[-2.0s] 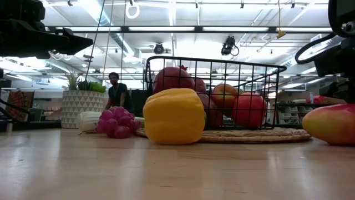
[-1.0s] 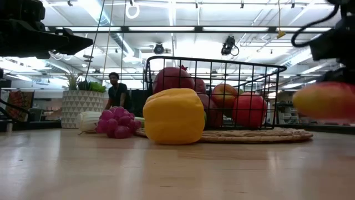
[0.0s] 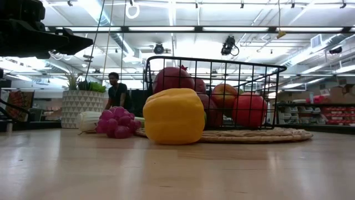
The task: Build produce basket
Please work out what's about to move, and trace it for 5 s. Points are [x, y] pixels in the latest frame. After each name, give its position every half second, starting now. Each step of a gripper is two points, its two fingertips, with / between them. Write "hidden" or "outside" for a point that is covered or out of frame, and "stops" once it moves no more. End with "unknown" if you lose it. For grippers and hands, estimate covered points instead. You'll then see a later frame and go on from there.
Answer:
red-yellow mango: hidden hidden hidden hidden [222, 1] [217, 8] [214, 28] [210, 55] [206, 78] [203, 80] [203, 80]
robot's right gripper: outside outside outside outside [243, 0]/[241, 11] [236, 15]/[233, 21] [236, 29]/[232, 34] [237, 61]/[233, 65] [230, 70]/[226, 75] [231, 42]/[229, 53] [254, 17]/[253, 33]

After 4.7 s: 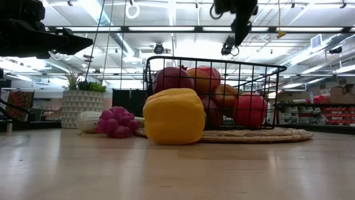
red apple: hidden hidden hidden hidden hidden hidden hidden [354, 101] [300, 33] [252, 9] [208, 1]
robot's right gripper: [238, 32]/[238, 45] [274, 17]/[271, 36] [326, 25]/[314, 48] outside outside outside outside outside [341, 21]/[297, 45] outside/[233, 16] outside/[219, 3]

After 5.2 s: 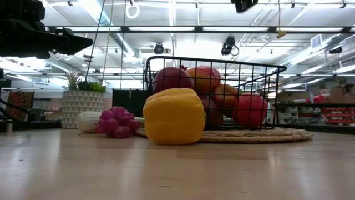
red apple: hidden hidden hidden [202, 0] [213, 8] [217, 24] [246, 63] [248, 77] stops
robot's right gripper: outside outside outside outside outside/[221, 15] [227, 13]/[222, 29] [253, 54]/[250, 67] [257, 58]/[251, 72] [232, 33]/[230, 47] outside/[197, 2] outside

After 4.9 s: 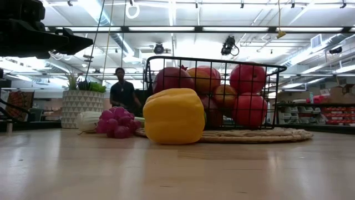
yellow bell pepper: [174, 117] [174, 117] [174, 117] [174, 117] [175, 117] [177, 117] [181, 117] [181, 115] [176, 22] [168, 2] hidden
robot's right gripper: outside outside/[204, 8] outside/[235, 37] outside/[258, 22] [188, 56]/[183, 71] [163, 94]/[172, 88] [175, 109]/[181, 103] [181, 112]/[183, 109] [177, 5]/[181, 31] outside/[176, 13] outside

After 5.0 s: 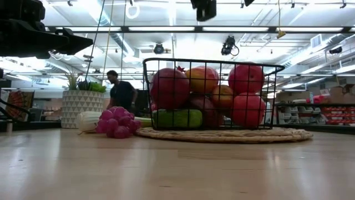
yellow bell pepper: hidden hidden hidden hidden [207, 12] [208, 13] [211, 19] [218, 32] [225, 46] [228, 66] [223, 77]
robot's right gripper: outside outside outside outside outside/[213, 17] [206, 4]/[215, 24] outside/[214, 18] outside/[205, 1] [225, 39]/[226, 47] [225, 58]/[233, 68] [218, 62]/[230, 79]

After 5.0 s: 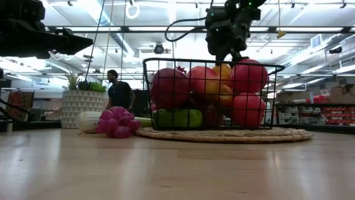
pale celery bunch: [116, 123] [116, 123] [116, 123] [116, 123] [116, 123] [116, 123] [116, 123] [116, 123] [116, 123] [116, 122] [117, 97]
robot's left gripper: [93, 43]/[68, 42] [93, 43]/[68, 42] [93, 43]/[68, 42] [95, 38]/outside [95, 61]/[99, 26] [106, 64]/[126, 27] [105, 85]/[121, 61] [108, 89]/[114, 83] [96, 118]/[100, 119] [91, 125]/[95, 127] [89, 106]/[92, 105]
robot's right gripper: [218, 62]/[230, 79] [215, 31]/[226, 49] outside/[208, 20] outside/[224, 7] outside outside outside outside outside outside outside

